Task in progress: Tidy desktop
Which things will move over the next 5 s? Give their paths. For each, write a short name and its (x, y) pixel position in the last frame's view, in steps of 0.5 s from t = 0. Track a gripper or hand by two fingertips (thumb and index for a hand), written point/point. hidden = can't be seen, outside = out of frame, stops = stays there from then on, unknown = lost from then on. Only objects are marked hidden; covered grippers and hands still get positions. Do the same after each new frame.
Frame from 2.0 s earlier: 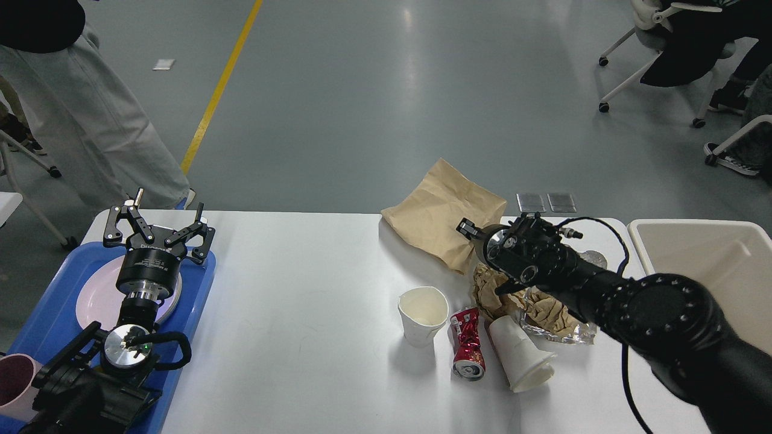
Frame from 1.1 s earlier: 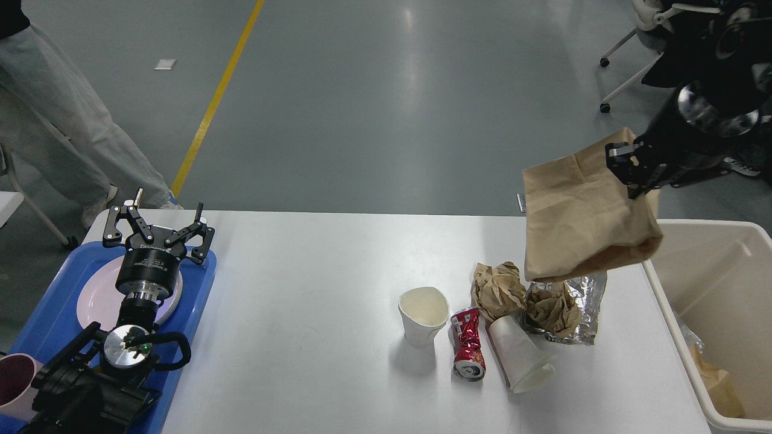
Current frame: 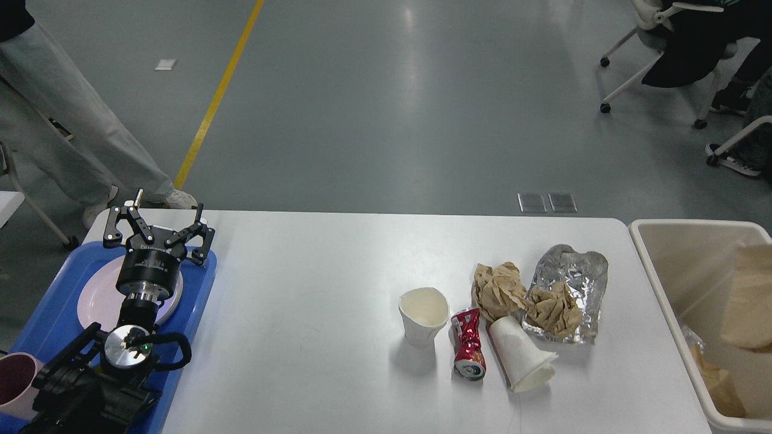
brown paper bag: (757, 299) (741, 340) (731, 356) (729, 364) stops
robot's right gripper: outside outside (754, 375)/(754, 375) (727, 351)/outside (726, 337)/outside (707, 276)/outside (598, 240)/(673, 225) (550, 243)/(619, 226) (430, 271)/(482, 254) (424, 303)/(469, 290) (430, 312)/(446, 307)

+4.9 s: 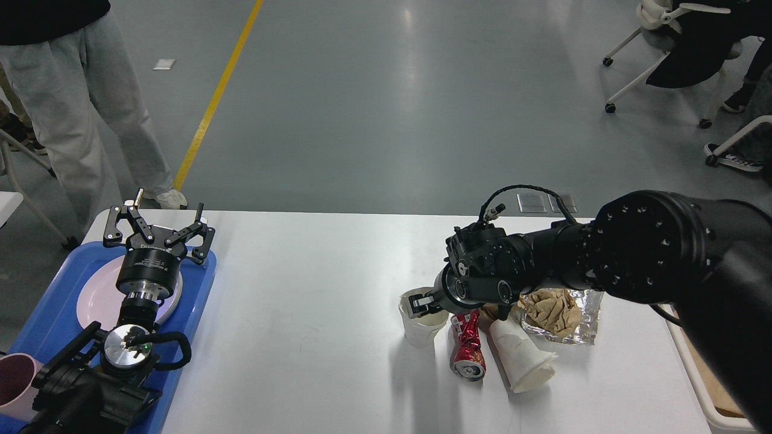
white paper cup: (423, 316) (421, 317) (436, 305) (519, 249) (596, 238) (758, 264) (765, 338) (741, 367) (723, 370) (712, 377) (710, 379)
robot's right gripper: (427, 310)/(452, 303) (435, 316)/(435, 316) (435, 312)/(435, 312) (545, 244)/(545, 244) (628, 233)/(628, 233) outside outside (757, 383)/(757, 383) (734, 363)/outside (746, 349)/outside (691, 293)/(757, 303)

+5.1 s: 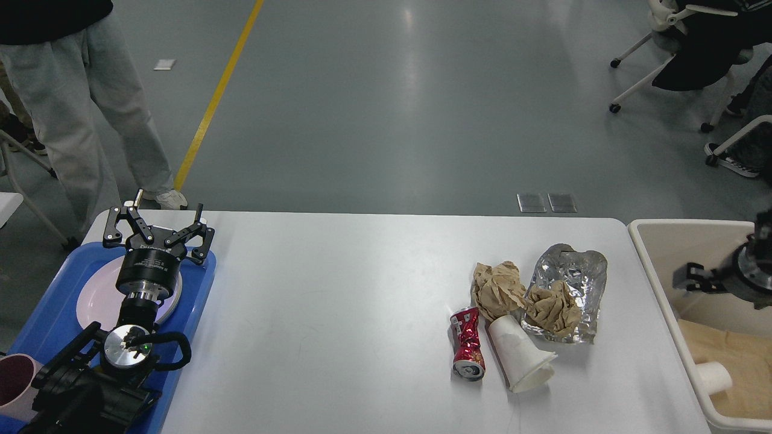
foil tray with crumpled paper: (566, 295) (566, 295) (566, 295) (566, 295) (566, 295) (567, 296) (575, 303) (580, 303) (627, 270) (672, 251) (746, 257)
robot's right gripper: (674, 283)/(741, 289) (600, 257)/(670, 247) (589, 265)/(656, 257) (583, 270)/(639, 270) (590, 285)/(640, 293) (598, 304)/(616, 309) (597, 317)/(597, 317) (611, 307)/(611, 307) (660, 284)/(660, 284) (709, 268)/(709, 268) outside

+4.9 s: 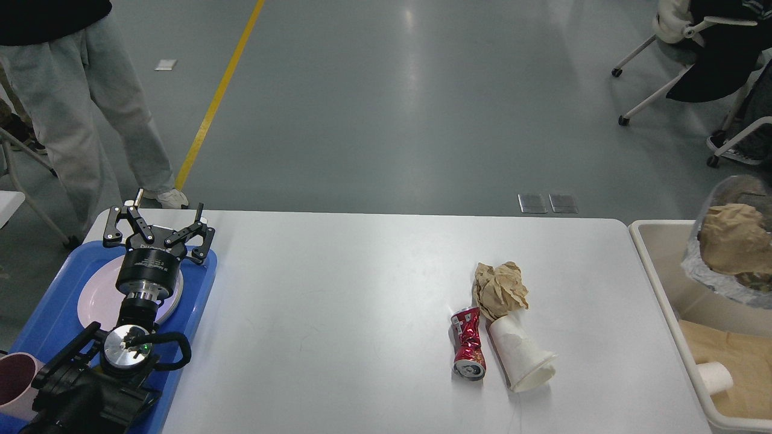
foil tray with crumpled paper: (742, 244) (761, 313) (745, 351) (741, 364) (738, 371) stops
robot's right gripper: outside outside outside outside (770, 335)/outside (696, 289)/(765, 298) (620, 274)/(689, 261) (533, 269)/(592, 257) (490, 279)/(538, 272) (470, 298)/(514, 297) (490, 297)/(499, 296)

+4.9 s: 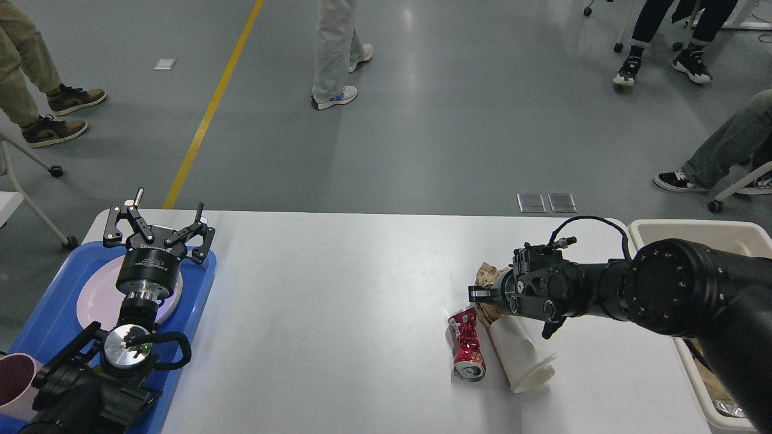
crumpled brown paper ball: (496, 293) (513, 297) (537, 285) (613, 285) (702, 286) (750, 327) (748, 369) (740, 375) stops
dented white paper cup: (521, 354) (528, 362) (531, 367) (535, 369) stops
hand on the left: outside outside outside outside outside (491, 11)/(484, 20) (414, 27)/(406, 37) (316, 65)/(306, 74) (151, 116)/(128, 113) outside (10, 182)/(0, 184)
hand on the right: outside outside outside outside outside (499, 4)/(492, 13) (424, 27)/(415, 38) (349, 72)/(340, 82) (281, 133)/(274, 146) (233, 193)/(235, 204) (224, 199)/(228, 211)
robot's right gripper: (486, 296)/(501, 295) (513, 301)/(513, 301) (537, 284)/(537, 284) (627, 260)/(627, 260) (702, 256)/(702, 256) (752, 333)/(752, 333) (742, 374)/(765, 384) (723, 356)/outside (736, 334)/outside (667, 283)/(734, 290) (579, 288)/(646, 278)

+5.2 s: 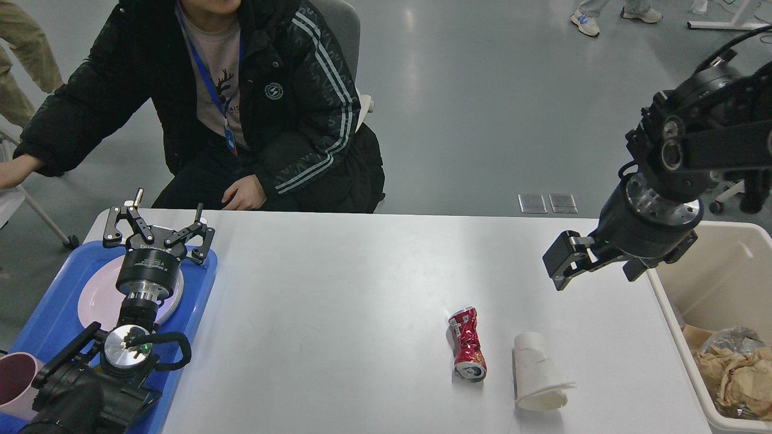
dented white paper cup: (537, 371) (537, 371) (537, 371) (537, 372) (540, 373) (554, 355) (610, 303) (698, 288) (767, 320) (751, 364) (750, 369)
hand on the left: (10, 182)/(0, 184) (195, 133)/(174, 144) (316, 87)/(308, 102) (366, 53)/(365, 64) (388, 19)/(385, 29) (393, 1)/(388, 7) outside outside outside outside outside
hand on the right: (224, 198)/(227, 210) (306, 124)/(302, 136) (366, 55)/(364, 66) (394, 27)/(394, 40) outside outside outside outside outside outside outside
robot's right gripper: (555, 285)/(618, 274) (516, 331)/(568, 325) (515, 369)/(563, 364) (522, 383)/(541, 381) (539, 392)/(539, 392) (545, 381)/(545, 381) (642, 298)/(642, 298) (694, 286)/(694, 286) outside (745, 378)/(745, 378) (718, 368)/outside

